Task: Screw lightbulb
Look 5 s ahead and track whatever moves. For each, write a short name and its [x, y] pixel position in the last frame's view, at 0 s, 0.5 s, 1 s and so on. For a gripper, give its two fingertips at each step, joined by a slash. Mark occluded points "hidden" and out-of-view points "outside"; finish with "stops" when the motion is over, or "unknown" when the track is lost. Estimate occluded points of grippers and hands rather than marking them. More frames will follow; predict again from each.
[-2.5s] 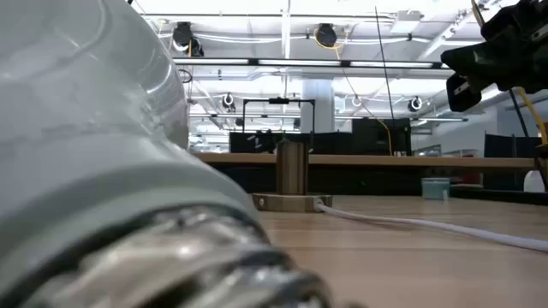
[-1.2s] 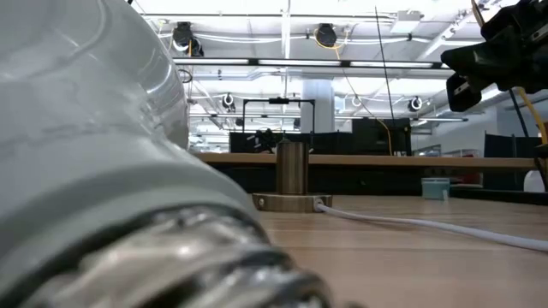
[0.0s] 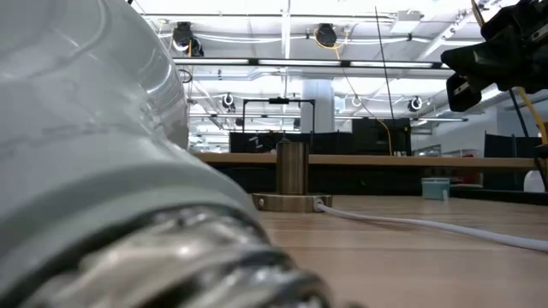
robot's left gripper: [124, 128]/[124, 128] [124, 128]/[124, 128] [124, 128]/[124, 128] [124, 128]/[124, 128] [124, 128]/[124, 128] [124, 128]/[124, 128] [123, 126]/[123, 126] [127, 125]/[127, 125] [170, 96]/[170, 96] [207, 20]/[207, 20] [224, 9]/[224, 9]

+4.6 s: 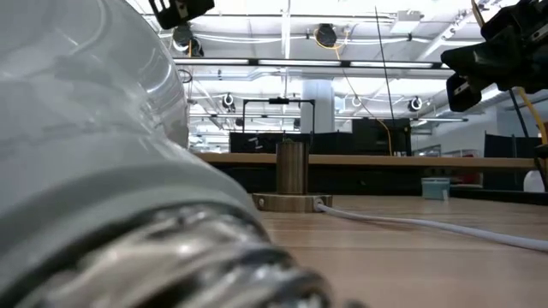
white light bulb: [107, 167] [107, 167] [107, 167] [177, 173] [247, 178] [333, 176] [365, 182] [377, 197] [377, 205] [432, 171] [415, 173]
robot's left gripper: [209, 6]/[209, 6] [221, 5]/[221, 5] outside outside [174, 158]/[174, 158] [131, 75]/[131, 75] [229, 91]/[262, 67] outside [270, 172]/[401, 40] [313, 212]/[370, 201] [335, 192]/[382, 184]

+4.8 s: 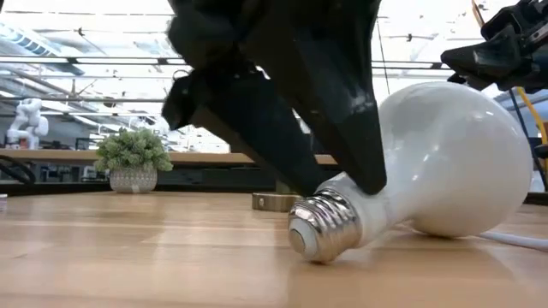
white light bulb: [428, 173] [396, 174] [391, 175] [390, 160] [377, 174] [278, 165] [144, 168] [146, 169] [206, 171] [261, 171] [282, 172]
metal lamp socket base: [292, 181] [302, 181] [349, 181] stops
robot's left gripper: [325, 195]/[377, 184] [326, 198]/[357, 199] [331, 199]/[346, 207] [328, 158]/[344, 161] [334, 89]/[341, 89] [341, 98]/[347, 97] [365, 90]/[380, 84] [392, 66]/[439, 42] [319, 68]/[356, 51] [189, 87]/[228, 81] [268, 152]/[310, 141]
robot's right gripper: [443, 58]/[443, 58] [443, 58]/[443, 58] [443, 58]/[443, 58] [443, 58]/[443, 58] [443, 58]/[443, 58] [443, 58]/[443, 58] [443, 58]/[443, 58] [443, 58]/[443, 58] [444, 42]/[444, 42] [438, 60]/[438, 60] [537, 124]/[537, 124]

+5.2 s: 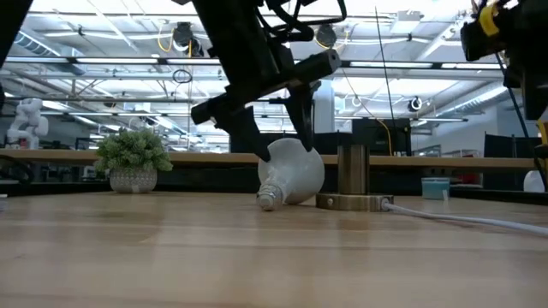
white light bulb: [290, 173] [285, 174] [279, 177] [295, 128] [272, 131] [295, 94] [338, 76] [382, 67] [368, 74] [365, 87] [364, 98]
robot's left gripper: [269, 159]/[309, 149] [249, 189]/[289, 188] [258, 206]/[281, 207] [277, 170]/[294, 171] [258, 154]/[272, 154] [299, 127]/[302, 120] [344, 75]/[350, 69] [396, 93]/[404, 88] [386, 103]/[401, 96] [381, 127]/[395, 124] [380, 125]/[394, 121]
robot's right gripper: [533, 116]/[533, 116] [510, 100]/[510, 100] [512, 134]/[512, 134] [477, 166]/[477, 166] [467, 176]/[467, 176] [438, 163]/[438, 163] [423, 139]/[423, 139] [403, 106]/[403, 106] [388, 84]/[388, 84] [388, 101]/[388, 101] [387, 102]/[387, 102]

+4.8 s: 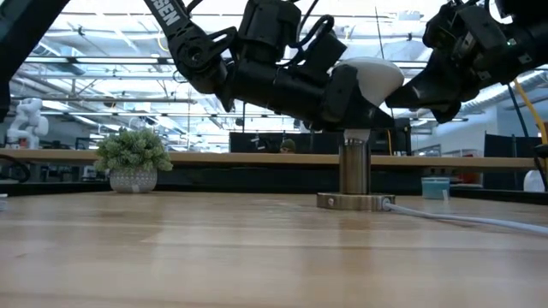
white light bulb: [364, 96] [364, 100] [366, 102] [369, 100] [372, 98] [372, 100] [376, 97] [381, 100] [379, 100] [379, 102] [386, 112]
metal lamp socket base: [355, 181] [356, 181] [359, 181] [365, 181] [371, 181] [370, 181] [373, 181] [375, 182] [379, 181] stops
robot's left gripper: [381, 125]/[395, 121] [376, 131]/[391, 126] [374, 137]/[389, 133] [378, 134]/[391, 133] [377, 133]/[390, 133] [372, 118]/[386, 113] [372, 125]/[385, 121] [367, 128]/[381, 126] [369, 131]/[383, 126] [368, 137]/[381, 129] [371, 134]/[384, 126]
robot's right gripper: [387, 102]/[387, 102] [387, 102]/[387, 102] [393, 117]/[393, 117] [387, 126]/[387, 126] [382, 112]/[382, 112] [383, 114]/[383, 114] [384, 115]/[384, 115] [384, 113]/[384, 113] [398, 134]/[398, 134] stops

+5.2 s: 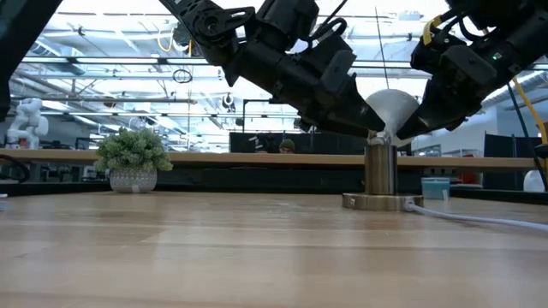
white light bulb: [390, 117] [376, 108] [355, 127] [334, 148] [297, 169] [281, 179] [281, 179] [281, 179] [277, 178] [290, 158] [310, 131]
metal lamp socket base: [382, 181] [377, 181] [385, 182] [393, 182] stops
robot's left gripper: [371, 133]/[384, 126] [368, 136]/[381, 131] [371, 133]/[383, 132] [373, 140]/[385, 140] [361, 136]/[374, 138] [290, 134]/[302, 131] [259, 151]/[271, 142] [246, 165]/[259, 158] [240, 173]/[252, 165] stops
robot's right gripper: [399, 134]/[399, 134] [387, 116]/[387, 116] [396, 124]/[396, 124] [384, 149]/[384, 149] [378, 131]/[378, 131] [384, 107]/[384, 107] [347, 118]/[347, 118] [315, 155]/[315, 154] [300, 180]/[293, 171] [281, 192]/[280, 188] [305, 173]/[306, 172]

